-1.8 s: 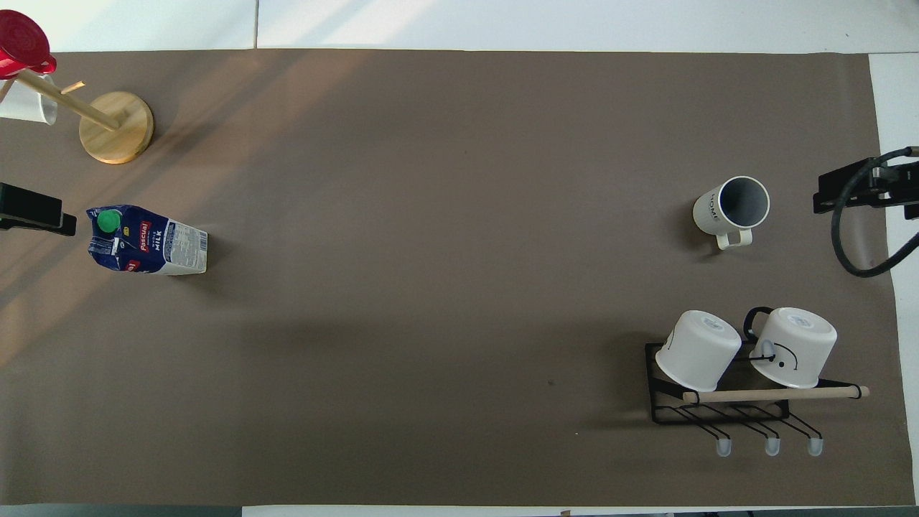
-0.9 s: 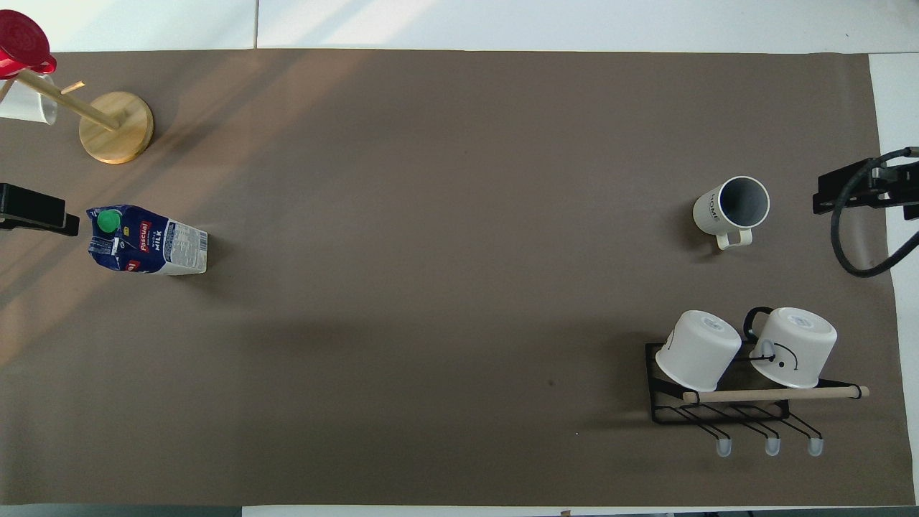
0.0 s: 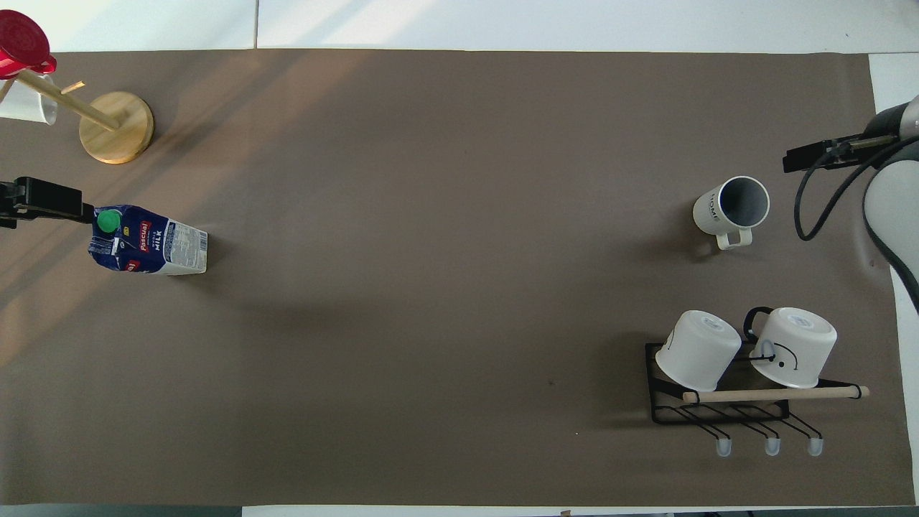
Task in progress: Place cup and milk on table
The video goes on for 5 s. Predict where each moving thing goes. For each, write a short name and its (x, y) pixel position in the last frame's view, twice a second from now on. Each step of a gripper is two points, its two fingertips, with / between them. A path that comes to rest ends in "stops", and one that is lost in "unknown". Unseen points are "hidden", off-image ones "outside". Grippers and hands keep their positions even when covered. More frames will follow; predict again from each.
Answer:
blue milk carton: (148, 240) (148, 240) (154, 238) (154, 233) (156, 220) (200, 212) (220, 207) (219, 210) (218, 211) (218, 211) (228, 210)
white mug with grey interior: (732, 210) (732, 210) (732, 210) (729, 209) (726, 196) (682, 172) (545, 186) (460, 216) (456, 228) stops
robot's left gripper: (82, 212)/(9, 218) (130, 219)/(66, 224) (154, 226)/(95, 231) (140, 223)/(116, 226) (131, 205)/(105, 207) (182, 200)/(156, 202) (213, 194)/(186, 196) stops
robot's right gripper: (848, 154)/(784, 164) (790, 179)/(738, 196) (790, 187)/(740, 204) (761, 193)/(736, 201) (752, 187)/(749, 187) (702, 149)/(700, 150) (565, 176)/(563, 177) (475, 213)/(473, 213) (483, 219)/(480, 220) (483, 223)/(480, 223) (502, 212)/(469, 218)

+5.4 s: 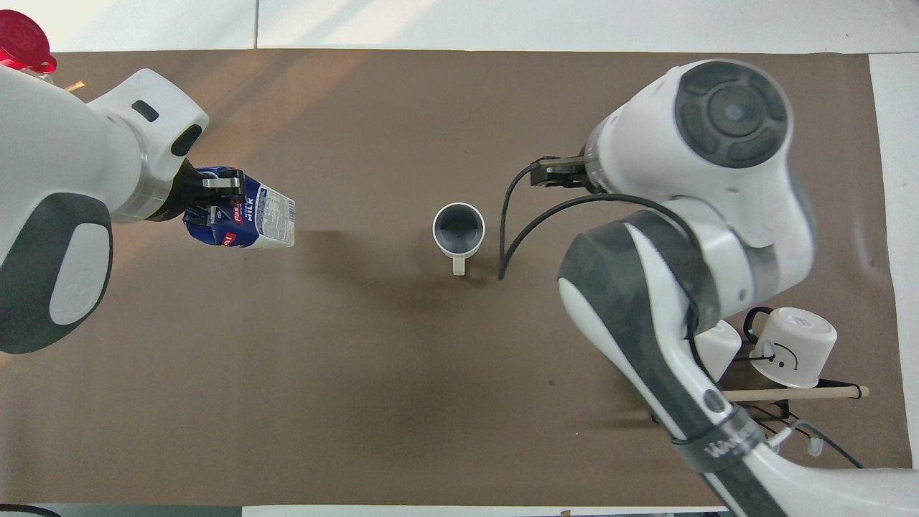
blue milk carton: (238, 210) (332, 214) (382, 220) (389, 227) stops
robot's left gripper: (227, 197)/(198, 200) (327, 200)/(300, 205) (386, 207)/(361, 212) (392, 217)/(368, 221) (394, 223)/(370, 227) (402, 220)/(364, 226) (396, 207)/(332, 217) (268, 193)/(195, 201) (160, 192)/(81, 201) (73, 208)/outside (45, 214)/outside
robot's right gripper: (612, 179)/(547, 180) (814, 168)/(737, 158) (918, 212)/(832, 201) (904, 210)/(817, 200) (878, 208)/(792, 202) (867, 210)/(783, 203) stops

